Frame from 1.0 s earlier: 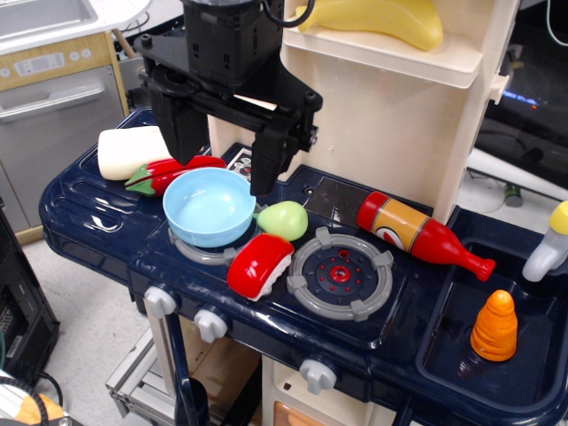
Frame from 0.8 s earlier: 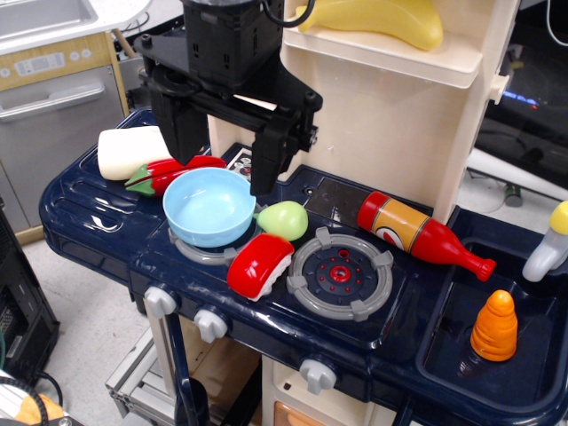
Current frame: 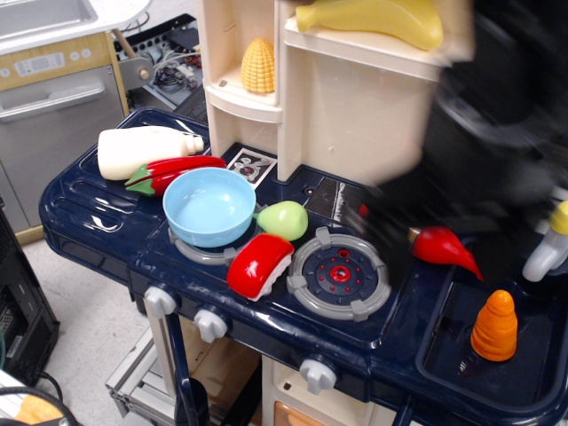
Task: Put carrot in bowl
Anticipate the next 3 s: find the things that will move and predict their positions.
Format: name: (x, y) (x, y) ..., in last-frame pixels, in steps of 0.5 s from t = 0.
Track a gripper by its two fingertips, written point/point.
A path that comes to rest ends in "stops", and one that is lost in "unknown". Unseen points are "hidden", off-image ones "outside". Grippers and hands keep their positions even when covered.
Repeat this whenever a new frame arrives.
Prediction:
orange toy carrot: (495, 328) (495, 328) (495, 328) (495, 328) (494, 330) (397, 242) (270, 154)
black robot gripper: (393, 275)/(497, 284) (476, 277)/(556, 268) (491, 307)/(559, 293) (477, 335)/(541, 321) (484, 343)/(524, 330) (378, 248)/(425, 247) (246, 157)/(292, 161)

